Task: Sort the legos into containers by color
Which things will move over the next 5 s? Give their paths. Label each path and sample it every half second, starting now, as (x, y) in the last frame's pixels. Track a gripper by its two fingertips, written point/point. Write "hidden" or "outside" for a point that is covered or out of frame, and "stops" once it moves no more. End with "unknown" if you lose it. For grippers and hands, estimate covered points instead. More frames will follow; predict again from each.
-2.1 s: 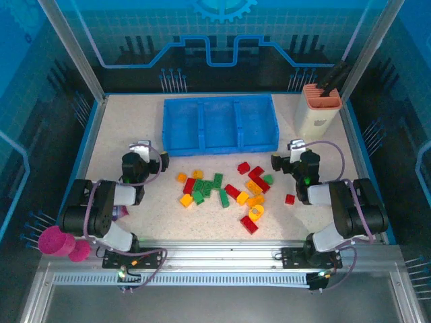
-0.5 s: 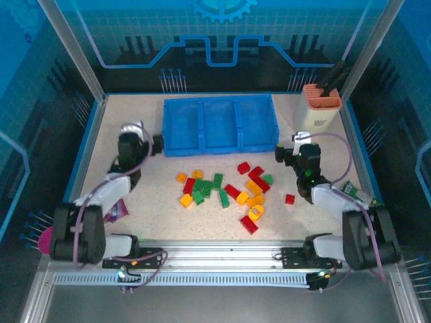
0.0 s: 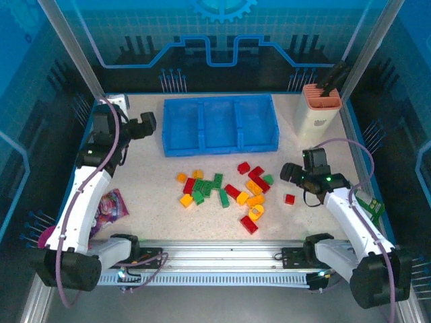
small red square brick: (290, 199) (290, 199) (290, 199) (288, 192) (275, 165) (258, 133) (255, 127) hidden (255, 134) stops
robot's left gripper: (122, 121)/(149, 116) (128, 131)/(154, 127) (129, 134)/(155, 130) (130, 135)/(156, 132) stops
robot's right gripper: (286, 172)/(306, 179) (285, 197)/(300, 204) (286, 201)/(296, 204) (286, 196)/(293, 198) (270, 122)/(276, 122) (253, 125)/(259, 124) (251, 127)/(260, 125) (241, 157)/(253, 151) (238, 172)/(252, 163) (242, 171)/(249, 167) (250, 118)/(258, 115)

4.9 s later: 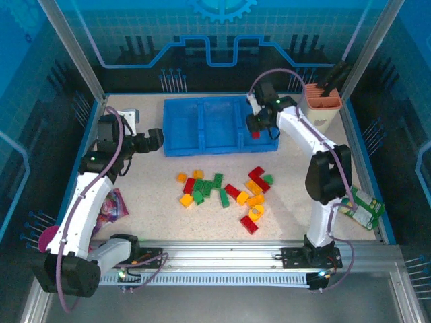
robot's right gripper: (252, 127)/(259, 125) (249, 124)/(256, 122) (247, 126)/(257, 124) (253, 124)/(264, 122) (249, 167)/(263, 162) (246, 174)/(264, 168) (248, 177)/(264, 171) (252, 173)/(264, 168) (253, 128)/(266, 125) (248, 127)/(259, 124) (247, 126)/(262, 123)

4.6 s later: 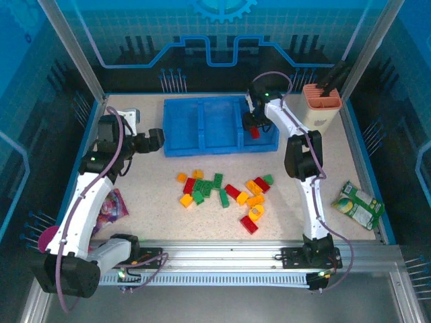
small green brick: (268, 180) (268, 180) (268, 180) (269, 179) (270, 179) (271, 178) hidden hidden (218, 138) stops
robot's right gripper: (248, 128)/(260, 125) (248, 126)/(263, 123) (260, 151)/(274, 149) (261, 175)/(273, 174) (263, 178)/(272, 178) (264, 168)/(271, 168) (226, 123)/(232, 120) (217, 133)/(222, 128) (215, 135)/(223, 128) (237, 149)/(247, 141) (256, 187)/(270, 181)

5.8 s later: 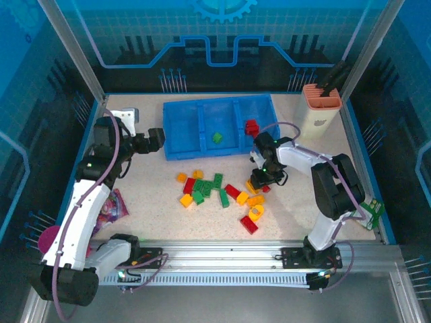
long red brick: (263, 185) (268, 182) (268, 182) (269, 182) hidden hidden (249, 136) stops
long yellow brick: (253, 186) (259, 178) stops
robot's left gripper: (135, 133)/(160, 132) (135, 133)/(160, 132) (135, 133)/(160, 132) (135, 133)/(160, 132) (133, 129)/(158, 127) (143, 131)/(166, 130) (161, 180)/(180, 172) (168, 188)/(183, 177) (174, 182)/(186, 171) (178, 182)/(183, 177) (178, 150)/(184, 146)
robot's right gripper: (257, 187)/(267, 184) (265, 182)/(271, 181) (263, 180)/(272, 178) (267, 182)/(272, 181) (262, 135)/(266, 134) (248, 128)/(253, 127) (246, 127)/(254, 125) (242, 121)/(252, 117) (244, 129)/(253, 125) (248, 128)/(258, 125) (253, 134)/(263, 131)

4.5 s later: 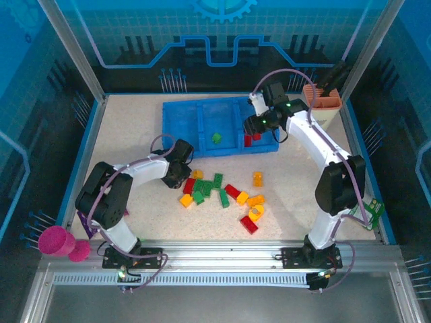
robot's left gripper: (178, 182)/(183, 177) (178, 152)/(184, 148) (170, 132)/(176, 129) (174, 128)/(184, 125) (172, 127)/(186, 122) (164, 104)/(181, 97) (151, 117)/(170, 111) (142, 151)/(162, 145) (153, 167)/(172, 164) (170, 182)/(188, 181) (177, 186)/(194, 186)
robot's right gripper: (248, 128)/(258, 125) (253, 134)/(263, 131) (252, 170)/(263, 169) (242, 222)/(255, 218) (248, 231)/(261, 226) (245, 231)/(257, 225) (245, 224)/(251, 221) (252, 146)/(258, 144) (250, 132)/(256, 131) (247, 130)/(257, 127) (248, 122)/(259, 119)

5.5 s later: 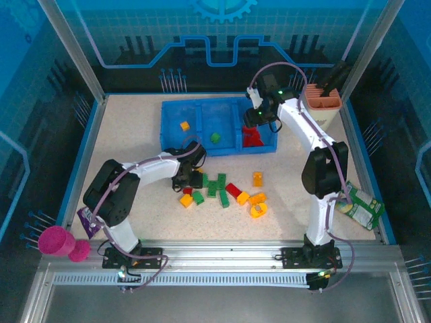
long red brick: (189, 186) (189, 186) hidden (244, 119) (250, 127) (260, 136) stops
robot's left gripper: (182, 185)/(196, 186) (184, 187)/(191, 187) (204, 146)/(211, 146) (243, 120)/(250, 120) (244, 124)/(252, 123) (245, 119)/(257, 118) (213, 87)/(230, 86) (167, 115)/(185, 113) (159, 118)/(178, 116) (160, 123)/(178, 121) (151, 146)/(170, 144)
robot's right gripper: (248, 123)/(260, 120) (249, 122)/(261, 118) (258, 127)/(271, 123) (262, 166)/(275, 163) (250, 180)/(262, 176) (236, 185)/(247, 179) (226, 194)/(236, 185) (225, 192)/(233, 185) (236, 199)/(246, 190) (236, 194)/(241, 189) (249, 149)/(255, 146)

